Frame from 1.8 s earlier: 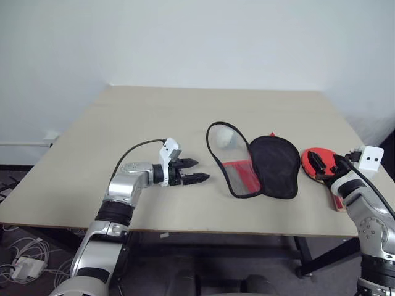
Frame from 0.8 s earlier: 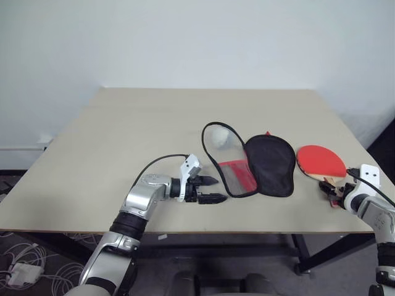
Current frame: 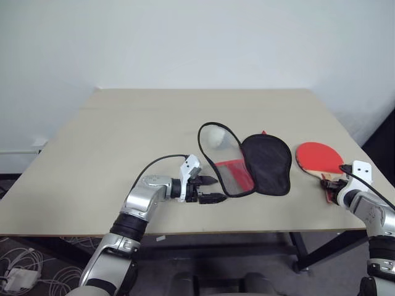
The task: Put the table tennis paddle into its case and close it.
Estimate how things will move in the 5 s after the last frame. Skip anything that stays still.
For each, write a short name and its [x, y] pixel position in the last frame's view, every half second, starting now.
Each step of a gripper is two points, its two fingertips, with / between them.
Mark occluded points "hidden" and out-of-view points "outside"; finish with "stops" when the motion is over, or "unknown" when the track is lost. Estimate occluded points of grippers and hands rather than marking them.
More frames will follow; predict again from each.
red table tennis paddle: [322, 165] [286, 148] [271, 149] [273, 155] [271, 156] [271, 156] [272, 156] [272, 156] [273, 156] stops
red and black paddle case: [247, 162] [247, 162] [247, 162] [247, 162] [246, 162] [247, 161] [250, 160] [268, 155] [271, 159] [273, 162] [275, 162]
blue and white plush zipper charm: [217, 137] [217, 137] [217, 137] [217, 137] [217, 137] [217, 137] [217, 137] [220, 137] [222, 137] [224, 137] [225, 137]
left gripper: [218, 181]/[227, 197] [220, 180]/[229, 196] [221, 179]/[230, 195] [221, 179]/[230, 195] [221, 178]/[230, 195] [223, 176]/[232, 191] [226, 170]/[236, 185] [265, 166]/[273, 184] [250, 164]/[261, 177] [249, 167]/[261, 176] [262, 176]/[271, 180]
right gripper: [321, 181]/[333, 179] [287, 166]/[298, 164] [270, 166]/[281, 164] [270, 170]/[281, 169] [267, 172]/[280, 170] [282, 168]/[301, 167] [322, 157]/[353, 157] [366, 155]/[394, 162] [372, 162]/[394, 169] [374, 167]/[394, 173] [373, 168]/[394, 174]

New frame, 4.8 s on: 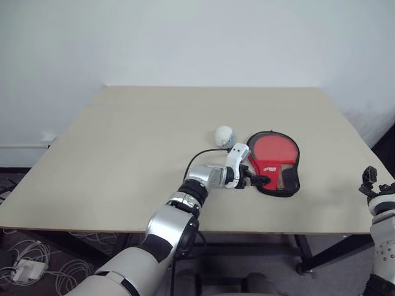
red table tennis paddle: [275, 157] [275, 157] [275, 159] [276, 173] [276, 194] stops
red and black paddle case: [275, 162] [275, 162] [276, 165] [280, 180] [280, 204] [276, 205] stops
blue and white plush zipper charm: [225, 137] [225, 137] [227, 138] [234, 146] [238, 159] stops
left gripper: [260, 175]/[271, 180] [264, 178]/[270, 179] [260, 186]/[263, 188] [264, 202]/[265, 206] [260, 227]/[260, 232] [259, 217]/[260, 222] [261, 206]/[264, 212] [274, 195]/[278, 205] stops
right gripper: [370, 166]/[394, 172] [376, 170]/[394, 176] [376, 174]/[394, 179] [371, 175]/[394, 179] [362, 173]/[391, 175] [360, 172]/[389, 173] [358, 168]/[387, 168] [354, 157]/[384, 157] [349, 155]/[378, 155] [303, 157]/[324, 155] [257, 159]/[269, 155]

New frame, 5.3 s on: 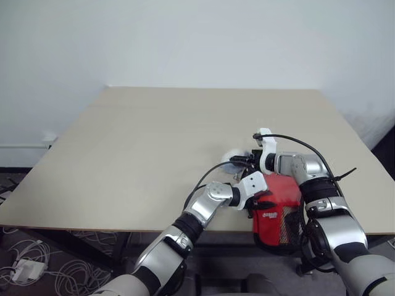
blue and white plush zipper charm: [236, 161] [246, 147] [281, 143] [316, 164] [325, 192] [324, 221] [323, 251] [321, 228] [299, 209] stops
left gripper: [273, 193]/[277, 205] [273, 193]/[277, 205] [273, 193]/[277, 204] [273, 193]/[277, 204] [273, 194]/[277, 205] [273, 195]/[277, 206] [273, 196]/[277, 208] [273, 197]/[277, 208] [269, 193]/[274, 203] [252, 177]/[258, 186] [240, 169]/[246, 178]
right gripper: [230, 160]/[237, 155] [245, 146]/[252, 141] [275, 141]/[285, 137] [310, 164]/[321, 159] [322, 194]/[333, 189] [322, 223]/[335, 220] [323, 253]/[337, 250] [322, 228]/[337, 228] [299, 208]/[313, 208] [294, 200]/[317, 201] [313, 176]/[335, 179]

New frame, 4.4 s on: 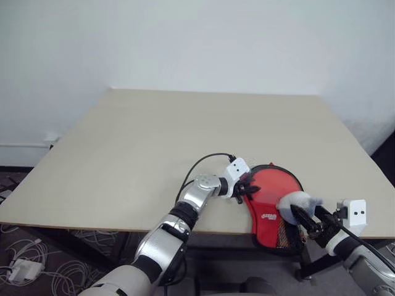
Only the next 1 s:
left gripper: [255, 179]/[261, 188] [243, 171]/[248, 179] [230, 163]/[235, 171]
right gripper: [291, 205]/[314, 205] [309, 181]/[332, 183] [328, 156]/[350, 162]

